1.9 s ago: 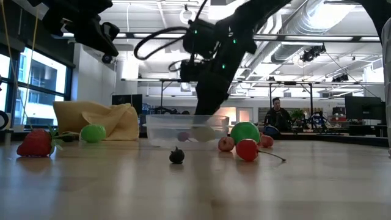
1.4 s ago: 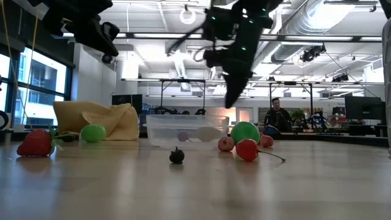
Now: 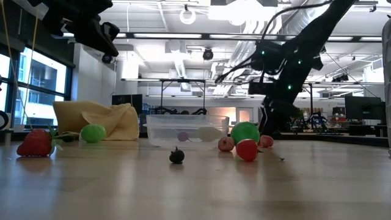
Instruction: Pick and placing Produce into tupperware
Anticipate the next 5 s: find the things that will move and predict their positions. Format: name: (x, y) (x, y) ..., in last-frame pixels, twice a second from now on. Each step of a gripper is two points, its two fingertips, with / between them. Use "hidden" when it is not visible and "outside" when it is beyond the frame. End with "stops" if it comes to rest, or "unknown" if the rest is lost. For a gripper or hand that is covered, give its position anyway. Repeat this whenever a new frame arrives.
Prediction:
small red strawberry: hidden hidden hidden hidden hidden (207, 99) (207, 127) (208, 133) stops
robot's right gripper: (261, 141)/(258, 137) (258, 145)/(256, 142) (259, 145)/(258, 144) (248, 127)/(248, 126) (211, 73)/(212, 76) (199, 109)/(199, 111) (203, 128)/(204, 129) (204, 128)/(203, 129) (207, 116)/(206, 118) (241, 104)/(241, 106) (264, 126)/(264, 127)

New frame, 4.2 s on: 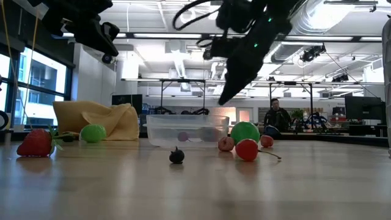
small pinkish-red fruit: (266, 141) (266, 141) (266, 141) (266, 141) (266, 141) (265, 139) (244, 105) (210, 91) (196, 109) (197, 129) (196, 135)
robot's right gripper: (221, 103)/(220, 104) (253, 113)/(253, 115) (267, 131)/(268, 132) (268, 144)/(268, 144) (266, 148)/(266, 147) (266, 147)/(266, 147) (244, 113)/(245, 114) (202, 84)/(202, 86) (196, 124)/(196, 125) (198, 126)/(198, 126) (198, 119)/(197, 120)

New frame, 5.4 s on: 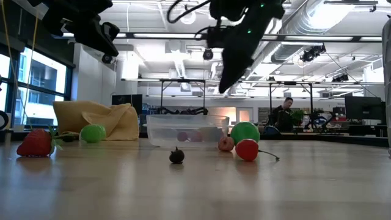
large round green fruit: (246, 136) (246, 136) (246, 136) (246, 136) (246, 136) (246, 136) (246, 136) (246, 136) (246, 136) (249, 136) (254, 136)
robot's right gripper: (221, 91)/(221, 93) (254, 97)/(257, 102) (242, 112)/(243, 115) (253, 118)/(253, 121) (248, 117)/(248, 120) (243, 117)/(244, 119) (242, 117)/(245, 119) (242, 115)/(246, 120) (243, 127)/(248, 131) (241, 138)/(247, 139) (244, 141)/(252, 142)

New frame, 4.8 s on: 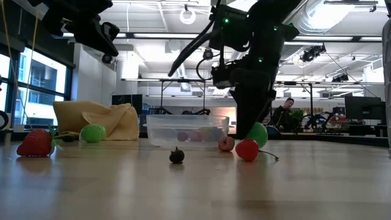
large round green fruit: (253, 136) (255, 136) (256, 136) (256, 136) (255, 134) (246, 122) (221, 97) (209, 102) (200, 115) (195, 123) (192, 130)
robot's right gripper: (241, 140)/(246, 141) (245, 142)/(261, 144) (244, 142)/(267, 145) (245, 149)/(266, 151) (245, 149)/(263, 150) (243, 130)/(259, 133) (209, 96)/(221, 104) (192, 109)/(201, 113) (191, 125)/(197, 127) (189, 125)/(197, 126) (193, 105)/(199, 110)

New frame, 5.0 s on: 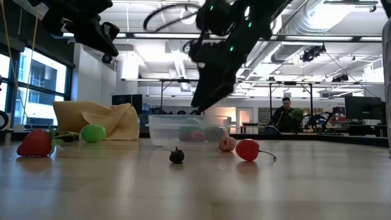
small peach-pink fruit: (227, 144) (227, 144) (227, 144) (227, 144) (227, 144) (227, 144) (227, 144) (228, 142) (216, 101) (204, 98) (209, 127)
robot's right gripper: (193, 105)/(199, 110) (224, 99)/(230, 97) (237, 123)/(247, 120) (236, 145)/(246, 143) (225, 149)/(233, 148) (221, 149)/(228, 149) (223, 149)/(227, 149) (224, 149)/(227, 150) (210, 92)/(213, 95) (202, 103)/(206, 104) (207, 126)/(210, 126)

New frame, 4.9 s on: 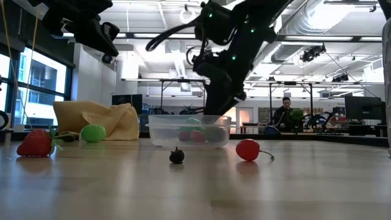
small peach-pink fruit: (209, 126) (209, 131) (208, 134) stops
red cherry with stem: (247, 150) (247, 150) (247, 150) (247, 150) (247, 150) (247, 150) (247, 150) (247, 150) (246, 150) (246, 149) (216, 98)
robot's right gripper: (206, 124)/(209, 124) (206, 126)/(210, 126) (204, 118)/(210, 119) (215, 76)/(213, 82) (222, 100)/(219, 106) (246, 126)/(234, 131) (251, 146)/(241, 146) (253, 156)/(244, 155) (253, 161)/(246, 159) (250, 159)/(245, 157) (218, 105)/(216, 103)

